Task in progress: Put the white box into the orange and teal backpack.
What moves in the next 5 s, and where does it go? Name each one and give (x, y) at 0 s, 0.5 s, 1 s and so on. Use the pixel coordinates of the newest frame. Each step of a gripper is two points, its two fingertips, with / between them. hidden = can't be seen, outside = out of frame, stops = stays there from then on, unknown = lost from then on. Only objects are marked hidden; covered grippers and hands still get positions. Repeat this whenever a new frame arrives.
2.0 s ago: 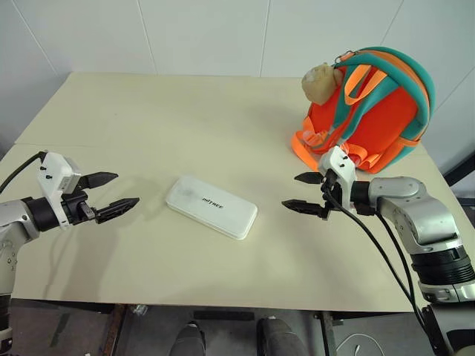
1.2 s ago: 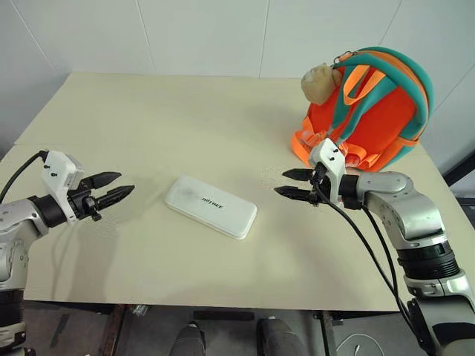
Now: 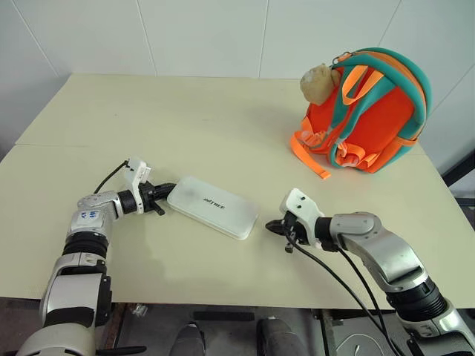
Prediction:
white box: (212, 208) (219, 212) (216, 219) (219, 222) (219, 222) (219, 222) (220, 223) (233, 233) (234, 237) stops
left gripper: (177, 185)/(174, 186) (180, 196)/(178, 198) (182, 215)/(180, 217) (172, 219)/(170, 220) (174, 212)/(171, 214) (173, 220)/(171, 222) (174, 220)/(171, 221) (184, 234)/(182, 236) (185, 238)/(183, 240) (181, 228)/(179, 229) (178, 219)/(168, 211)
right gripper: (265, 225)/(267, 224) (263, 220)/(265, 219) (268, 220)/(269, 218) (269, 220)/(271, 218) (267, 221)/(269, 220) (266, 222)/(267, 221) (266, 225)/(268, 224) (281, 230)/(283, 228) (282, 235)/(284, 234) (288, 237)/(290, 234) (302, 237)/(305, 217)

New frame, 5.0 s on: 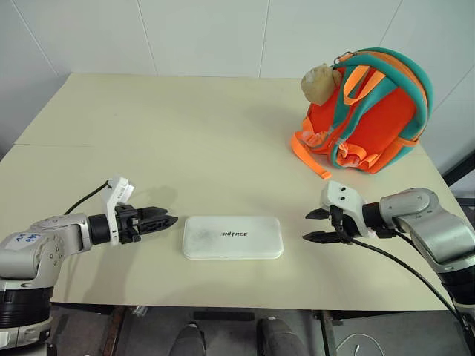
white box: (233, 237) (233, 237) (237, 236) (235, 234) (237, 231) (237, 234) (234, 220) (228, 195) (217, 166) (182, 119) (158, 112)
orange and teal backpack: (368, 112) (368, 112) (374, 114) (376, 115) (376, 115) (376, 115) (373, 114) (368, 111) (364, 109) (336, 117) (299, 136)
beige plush zipper charm: (320, 84) (320, 84) (326, 86) (327, 87) (327, 87) (327, 87) (325, 86) (320, 83) (316, 81) (278, 91) (235, 124)
left gripper: (178, 219)/(168, 211) (183, 227)/(172, 230) (196, 225)/(186, 234) (213, 224)/(200, 234) (212, 226)/(204, 231) (210, 236)/(205, 238) (209, 224)/(204, 227) (204, 200)/(200, 203) (194, 175)/(191, 180) (162, 132)/(159, 138) (139, 125)/(138, 131)
right gripper: (302, 237)/(305, 217) (295, 239)/(301, 210) (289, 240)/(294, 211) (284, 243)/(289, 213) (286, 232)/(295, 204) (295, 188)/(317, 169) (311, 152)/(338, 141) (318, 125)/(346, 114) (318, 111)/(343, 104) (282, 108)/(293, 107) (256, 139)/(262, 138)

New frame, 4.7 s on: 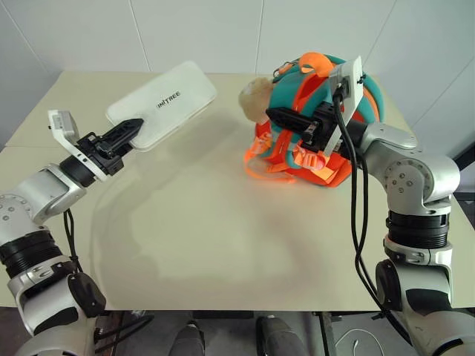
white box: (162, 106) (155, 115) (147, 120) (138, 116) (154, 143) (189, 159) (221, 151) hidden hidden hidden hidden
orange and teal backpack: (318, 121) (286, 146) (269, 163) (275, 166) (278, 167) (276, 167) (275, 165) (277, 166) (275, 166) (275, 166) (272, 168)
beige plush zipper charm: (257, 99) (221, 141) (203, 168) (213, 174) (217, 178) (211, 177) (214, 167) (216, 167) (216, 171) (220, 169) (204, 153)
left gripper: (143, 119)/(142, 126) (137, 128)/(135, 134) (125, 135)/(123, 142) (106, 140)/(104, 147) (119, 162)/(116, 162) (161, 170)/(158, 159) (220, 158)/(217, 148) (222, 164)/(217, 145) (211, 186)/(200, 154) (225, 186)/(215, 163) (207, 163)/(200, 153)
right gripper: (266, 111)/(272, 112) (249, 158)/(255, 155) (245, 189)/(250, 185) (259, 198)/(264, 194) (266, 202)/(270, 198) (262, 203)/(266, 198) (255, 200)/(259, 196) (250, 201)/(254, 197) (248, 202)/(252, 198) (248, 202)/(253, 198) (249, 206)/(254, 203)

